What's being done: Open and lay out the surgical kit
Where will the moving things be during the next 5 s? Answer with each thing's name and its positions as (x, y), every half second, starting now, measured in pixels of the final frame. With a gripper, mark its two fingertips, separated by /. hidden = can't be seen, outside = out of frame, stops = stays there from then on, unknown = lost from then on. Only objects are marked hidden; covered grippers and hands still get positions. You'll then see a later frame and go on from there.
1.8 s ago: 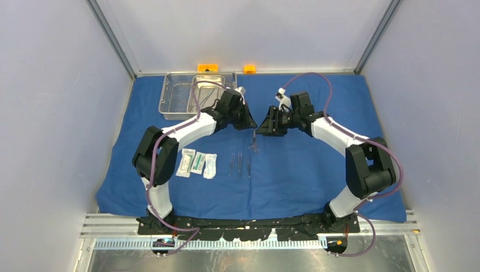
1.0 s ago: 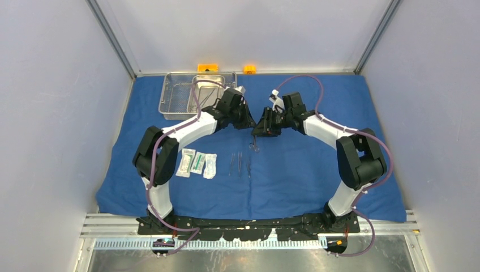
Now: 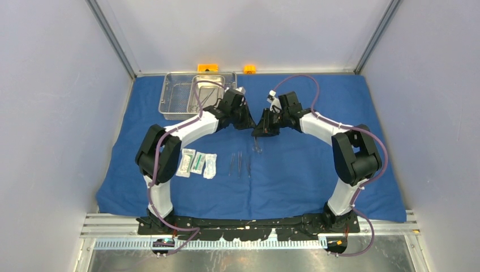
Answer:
steel surgical scissors: (257, 143) (260, 143) (274, 150) (286, 164) (286, 167) stops
robot's left gripper: (255, 126)/(256, 126) (256, 124)/(258, 124) (240, 108)/(257, 110) (227, 100)/(245, 107) (226, 100)/(243, 106) (226, 100)/(244, 106) (226, 101)/(244, 106) (226, 101)/(244, 106) (226, 101)/(244, 106) (226, 100)/(244, 105) (223, 97)/(242, 104)
robot's right gripper: (252, 135)/(254, 136) (256, 134)/(257, 135) (272, 139)/(274, 139) (284, 155)/(286, 155) (284, 159)/(286, 159) (283, 162)/(286, 163) (282, 163)/(284, 164) (282, 163)/(284, 164) (280, 163)/(285, 164) (281, 154)/(295, 155) (306, 158)/(319, 153)

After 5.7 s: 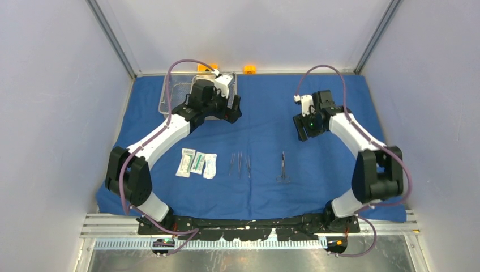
robot's left gripper: (224, 106)/(241, 114) (226, 104)/(243, 112) (224, 107)/(240, 117) (210, 120)/(225, 131) (152, 146)/(170, 155) (149, 164)/(164, 174) (152, 165)/(163, 175) (154, 180)/(161, 189) (157, 148)/(169, 156) (158, 149)/(168, 158) (158, 155)/(165, 163)
robot's right gripper: (300, 139)/(311, 134) (297, 128)/(307, 125) (302, 133)/(313, 129) (307, 138)/(318, 135) (316, 149)/(328, 144) (324, 180)/(334, 174) (329, 188)/(337, 180) (331, 193)/(336, 186) (316, 152)/(324, 147) (317, 161)/(323, 156) (321, 165)/(326, 160)

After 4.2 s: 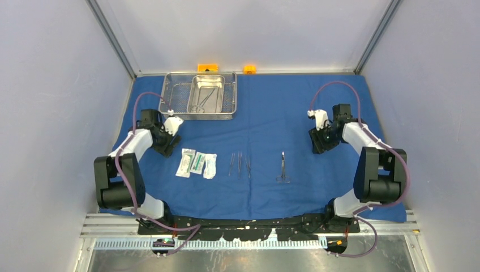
robot's left gripper: (159, 146)/(171, 154) (158, 150)/(167, 159) (158, 158)/(164, 166) (158, 169)/(162, 175) (158, 177)/(161, 182) (166, 153)/(171, 158) (167, 155)/(171, 160) (166, 159)/(169, 162) (164, 166)/(165, 166) (160, 177)/(160, 177) (165, 143)/(177, 154)
robot's right gripper: (314, 152)/(321, 148) (318, 162)/(324, 156) (323, 168)/(328, 162) (330, 177)/(333, 172) (334, 186)/(336, 180) (315, 155)/(320, 151) (316, 164)/(320, 159) (320, 168)/(321, 168) (330, 179)/(330, 179) (327, 180)/(328, 180) (304, 167)/(308, 161)

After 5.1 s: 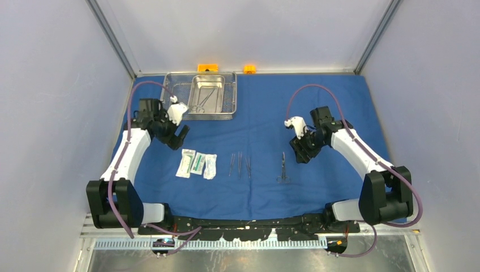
robot's left gripper: (167, 133)/(182, 144) (176, 101)/(192, 106) (205, 85)/(215, 90) (208, 93)/(213, 96) (210, 95)/(212, 96) (211, 95)/(211, 95) (210, 91)/(210, 91) (207, 91)/(212, 95) (201, 99)/(207, 103) (199, 105)/(202, 106) (201, 100)/(202, 100)
robot's right gripper: (297, 161)/(304, 154) (288, 138)/(300, 130) (289, 135)/(301, 128) (290, 138)/(301, 131) (290, 138)/(301, 132) (291, 138)/(301, 132) stops

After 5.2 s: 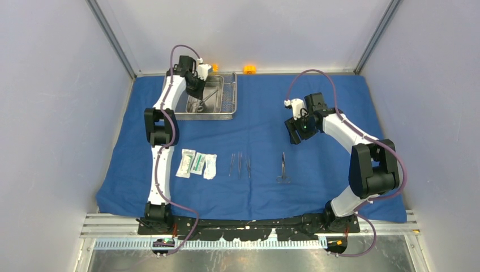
robot's left gripper: (202, 99)/(202, 99) (195, 100)/(200, 103) (191, 104)/(197, 108) (189, 107)/(194, 111) (191, 106)/(193, 108) (192, 103)/(194, 105) (191, 97)/(193, 98) (189, 102)/(193, 105) (189, 103)/(194, 107) (192, 105)/(195, 108) (192, 106)/(195, 108)

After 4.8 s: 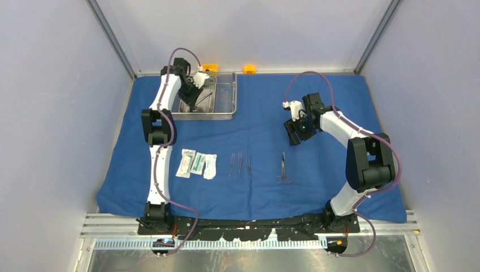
robot's left gripper: (192, 106)/(195, 108) (192, 105)/(195, 107) (192, 104)/(194, 106) (192, 98)/(192, 98) (193, 96)/(197, 99) (204, 89)/(213, 96) (209, 89)/(216, 94) (212, 93)/(215, 94) (211, 94)/(211, 94) (209, 91)/(209, 91) (207, 86)/(212, 89)
robot's right gripper: (291, 144)/(300, 138) (291, 144)/(300, 138) (291, 144)/(300, 138) (291, 144)/(300, 139) (291, 144)/(300, 139) (291, 144)/(300, 139) (291, 144)/(300, 139) (291, 144)/(299, 139) (289, 143)/(298, 138) (287, 136)/(296, 131) (281, 133)/(289, 128)

